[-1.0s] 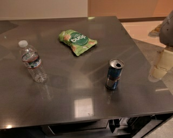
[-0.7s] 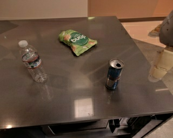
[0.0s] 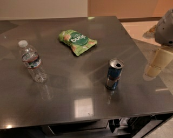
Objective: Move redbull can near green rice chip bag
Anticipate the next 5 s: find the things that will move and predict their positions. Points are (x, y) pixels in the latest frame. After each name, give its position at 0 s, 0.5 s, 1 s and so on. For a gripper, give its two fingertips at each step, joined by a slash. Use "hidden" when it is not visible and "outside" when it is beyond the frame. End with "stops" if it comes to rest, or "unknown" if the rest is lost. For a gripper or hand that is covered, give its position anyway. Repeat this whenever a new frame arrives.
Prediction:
blue Red Bull can: (114, 74) (114, 74) (114, 74) (114, 74) (114, 74) (113, 70) (110, 63) (105, 55) (102, 49) (100, 46) (98, 43)
robot gripper: (147, 79)/(143, 36) (135, 83)/(131, 43) (124, 88)/(119, 49) (118, 87)/(113, 54) (112, 78)/(109, 62) (110, 72)/(108, 58) (106, 64)/(106, 50) (101, 55)/(101, 43) (98, 49)/(99, 38) (96, 46)/(97, 35) (94, 43)/(95, 32)

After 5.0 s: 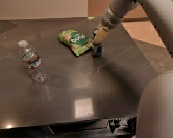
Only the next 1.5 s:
blue Red Bull can: (98, 43) (96, 43) (95, 43) (94, 43)
robot gripper: (94, 43)/(95, 32) (93, 43)/(94, 33) (91, 43)/(92, 33) (90, 43)/(92, 33)

